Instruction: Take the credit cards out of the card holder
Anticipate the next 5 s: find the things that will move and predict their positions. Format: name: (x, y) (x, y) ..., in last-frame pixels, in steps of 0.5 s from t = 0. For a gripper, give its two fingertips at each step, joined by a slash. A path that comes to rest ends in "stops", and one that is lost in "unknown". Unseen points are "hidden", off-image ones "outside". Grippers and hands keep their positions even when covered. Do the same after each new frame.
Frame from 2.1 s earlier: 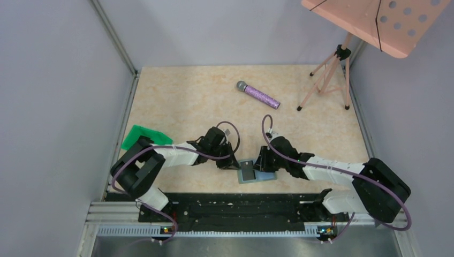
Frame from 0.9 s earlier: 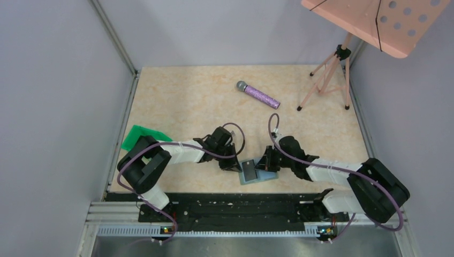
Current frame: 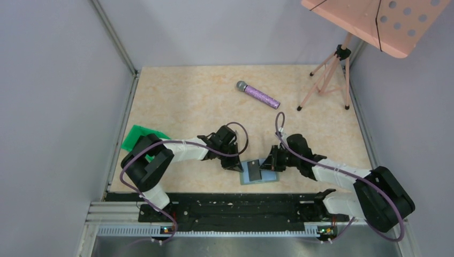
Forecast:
black credit card: (254, 170) (254, 170) (257, 170) (265, 166) (264, 162) (256, 165) (255, 170) (254, 172) (254, 173) hidden hidden
robot's left gripper: (243, 171)/(243, 171) (243, 171)/(243, 171) (243, 171)/(243, 171) (243, 169)/(244, 169) (249, 150)/(257, 150) (247, 148)/(252, 150) (249, 157)/(252, 158) (250, 160)/(253, 160) (252, 163)/(254, 163) (250, 157)/(250, 157) (201, 116)/(201, 116)
robot's right gripper: (259, 168)/(259, 168) (259, 167)/(259, 167) (260, 167)/(260, 167) (270, 164)/(270, 164) (271, 159)/(271, 159) (262, 161)/(262, 161) (261, 167)/(261, 167) (261, 168)/(261, 168) (260, 168)/(260, 168) (260, 164)/(263, 164) (261, 157)/(270, 156)

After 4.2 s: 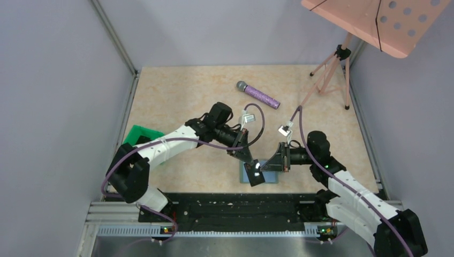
black credit card: (254, 173) hidden hidden hidden hidden hidden hidden hidden (144, 145) stops
robot's left gripper: (254, 164)/(254, 164) (233, 138)/(233, 138) (163, 116)/(163, 116) (131, 136)/(131, 136) (129, 138)/(129, 138) (137, 142)/(137, 142) (139, 137)/(139, 137) (146, 140)/(146, 140) stops
robot's right gripper: (260, 168)/(260, 168) (261, 157)/(268, 156) (262, 158)/(271, 157) (262, 164)/(271, 162) (262, 166)/(271, 163) (262, 166)/(271, 164) (260, 164)/(271, 163) (260, 162)/(270, 160) stops

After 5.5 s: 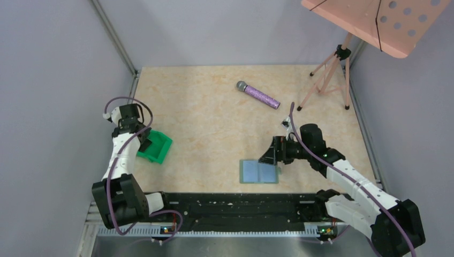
robot's left gripper: (144, 136)/(144, 136) (147, 141)/(147, 141) (143, 139)/(143, 139) (140, 135)/(140, 135) (131, 138)/(131, 138) (133, 139)/(133, 139) (133, 139)/(133, 139) (132, 139)/(132, 139) (132, 141)/(132, 141) (130, 145)/(133, 141) (139, 136)/(141, 133)

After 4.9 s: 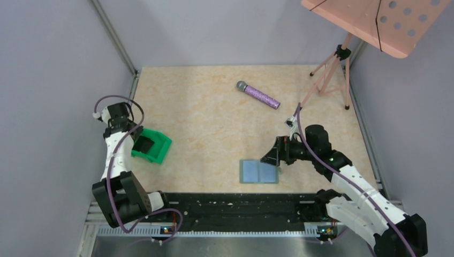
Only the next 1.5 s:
robot's left gripper: (135, 137)/(138, 133) (157, 136)/(161, 133) (190, 136)/(204, 133) (200, 140)/(214, 140)
robot's right gripper: (261, 159)/(272, 156) (261, 159)/(272, 157) (266, 155)/(280, 155) (275, 131)/(293, 133)

